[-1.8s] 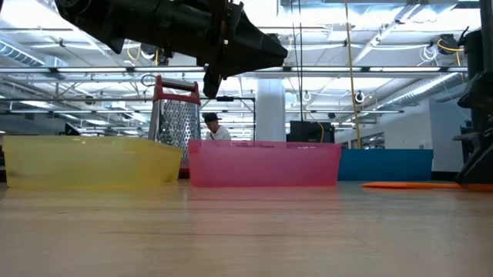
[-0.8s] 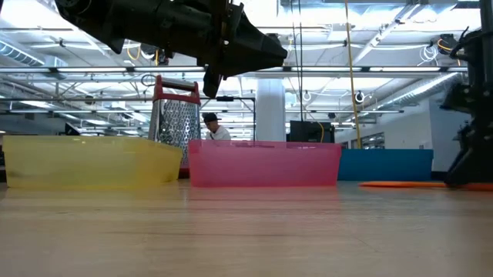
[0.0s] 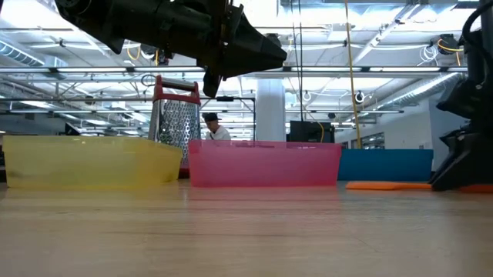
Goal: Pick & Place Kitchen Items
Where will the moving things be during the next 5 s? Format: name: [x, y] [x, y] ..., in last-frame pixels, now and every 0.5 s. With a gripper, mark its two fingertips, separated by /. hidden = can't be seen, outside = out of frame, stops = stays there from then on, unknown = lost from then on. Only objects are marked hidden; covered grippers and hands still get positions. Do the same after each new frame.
orange spatula: [424, 186] [416, 189] [414, 190] [415, 182] [415, 174] [416, 165] [416, 161] [416, 156] [416, 152] [408, 137] [399, 123]
robot's left gripper: [283, 61]/[286, 56] [283, 61]/[286, 55] [286, 55]/[288, 49] [311, 51]/[314, 38] [369, 123]/[386, 121] [356, 154]/[371, 164] [350, 150]/[360, 162] [354, 155]/[354, 156] [360, 157]/[361, 158] [370, 149]/[371, 149] [362, 146]/[373, 150]
robot's right gripper: [441, 185]/[438, 185] [423, 198]/[417, 195] [422, 211]/[420, 209] [412, 197]/[410, 196] [401, 179]/[400, 178] [393, 158]/[391, 159] [389, 147]/[388, 148] [389, 145]/[386, 147] [390, 146]/[383, 147] [384, 150]/[383, 150] [381, 147]/[380, 147]

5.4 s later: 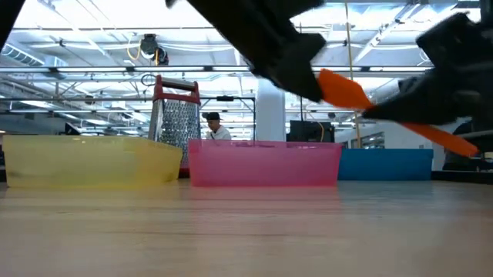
orange spatula: [393, 112] [364, 92] [370, 119] hidden hidden hidden hidden hidden hidden hidden hidden
robot's left gripper: [314, 93]/[325, 99] [264, 41]/[274, 40] [272, 40]/[281, 35] stops
robot's right gripper: [361, 113]/[361, 113] [344, 96]/[344, 95] [355, 124]/[355, 123] [359, 145]/[359, 145] [356, 159]/[356, 158] [356, 161]/[356, 160] [355, 161]/[356, 159] [346, 145]/[350, 142] [328, 89]/[330, 89] [331, 55]/[329, 62] [348, 35]/[343, 47]

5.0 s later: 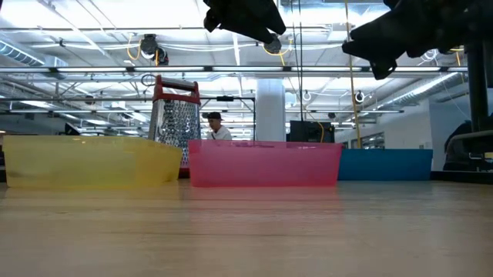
robot's left gripper: [272, 41]/[283, 32] [272, 41]/[283, 32] [274, 39]/[285, 29] [291, 15]/[301, 7] [286, 32]/[296, 27] [285, 35]/[296, 30] [288, 34]/[298, 28] [287, 36]/[297, 30] [286, 38]/[295, 33] [286, 39]/[295, 33] [325, 82]/[329, 71]
robot's right gripper: [348, 35]/[343, 47] [356, 39]/[348, 53] [377, 37]/[368, 55] [407, 63]/[398, 86] [489, 77]/[480, 101] outside outside outside outside outside outside

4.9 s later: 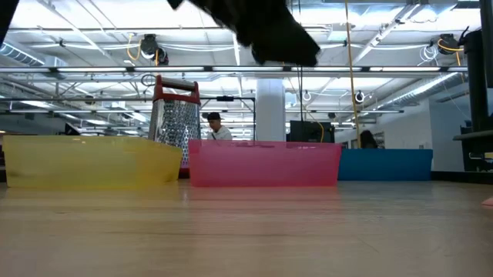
pink spatula: [488, 202] [485, 201] [482, 202] [473, 207] [465, 210] [462, 211] [460, 212] [458, 213] stops
robot's left gripper: [314, 59]/[315, 48] [418, 129]/[432, 108] [442, 129]/[463, 106] [427, 165]/[452, 150] [421, 175]/[442, 166] [436, 178]/[444, 173] [448, 181]/[461, 172] [444, 213]/[470, 215] [441, 240]/[455, 241] [449, 242]/[467, 250] [456, 245]/[489, 272]

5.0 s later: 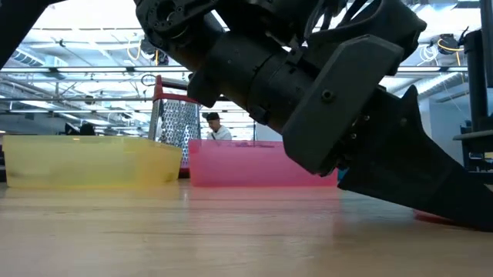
pink spatula: [458, 215] [460, 216] [457, 211] [454, 205] [451, 200] [449, 194] [451, 169] [454, 140] [447, 146] [437, 154] [425, 135]
robot's left gripper: [456, 245]/[489, 272] [466, 232]/outside [471, 224]/outside [477, 217]/outside [491, 202]/outside outside outside outside [491, 157]/outside [483, 168]/[490, 168] [461, 148]/outside

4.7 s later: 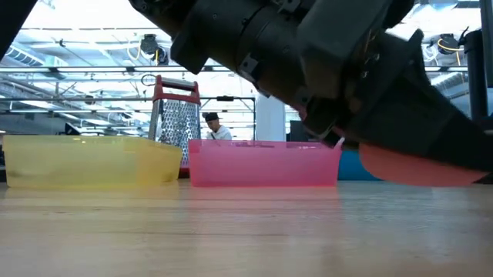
pink spatula: [433, 156] [420, 121] [406, 86] [388, 79] [364, 116] [359, 142] hidden hidden hidden hidden hidden
robot's left gripper: [488, 161]/outside [407, 86]/[430, 66] [270, 17]/[274, 4] [235, 7]/outside [235, 8]/[236, 1] [234, 9]/[238, 4] [234, 10]/[238, 3] [227, 4]/outside outside [123, 7]/[123, 7] [116, 3]/[116, 2]
robot's right gripper: outside outside [441, 79]/[440, 79] [405, 84]/[405, 84] [386, 137]/[386, 137] [372, 150]/[373, 150] [372, 161]/[373, 159] [362, 159]/[369, 155] [341, 93]/[343, 94] [351, 41]/[351, 41] [366, 45]/[366, 45]

